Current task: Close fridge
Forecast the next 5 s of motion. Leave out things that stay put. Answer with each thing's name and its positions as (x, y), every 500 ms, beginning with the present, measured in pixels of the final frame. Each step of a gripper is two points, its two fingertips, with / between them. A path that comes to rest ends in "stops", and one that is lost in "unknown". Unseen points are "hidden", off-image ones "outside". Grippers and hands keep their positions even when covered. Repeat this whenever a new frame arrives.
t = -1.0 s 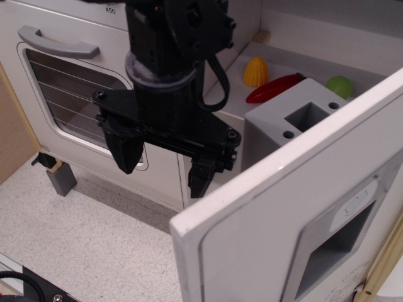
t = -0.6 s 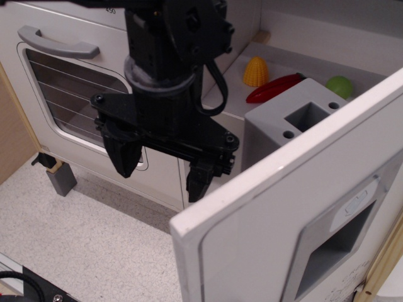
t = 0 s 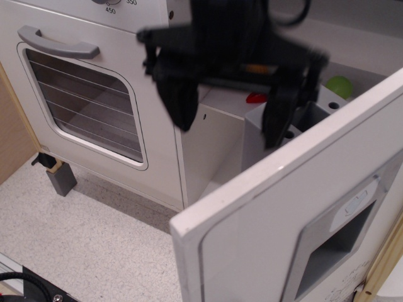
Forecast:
white toy fridge door: (305, 217) (305, 217) (305, 217) (305, 217) (299, 209) (282, 189) (264, 169) (264, 169) (264, 169) (265, 165) (269, 146)
black robot gripper: (185, 130)/(271, 147) (223, 75)/(330, 84) (255, 71)/(370, 82) (267, 87)/(376, 113) (274, 96)/(380, 131) outside outside (222, 62)/(317, 98) (220, 176)/(305, 218) (228, 164)/(305, 192) (226, 133)/(297, 151)

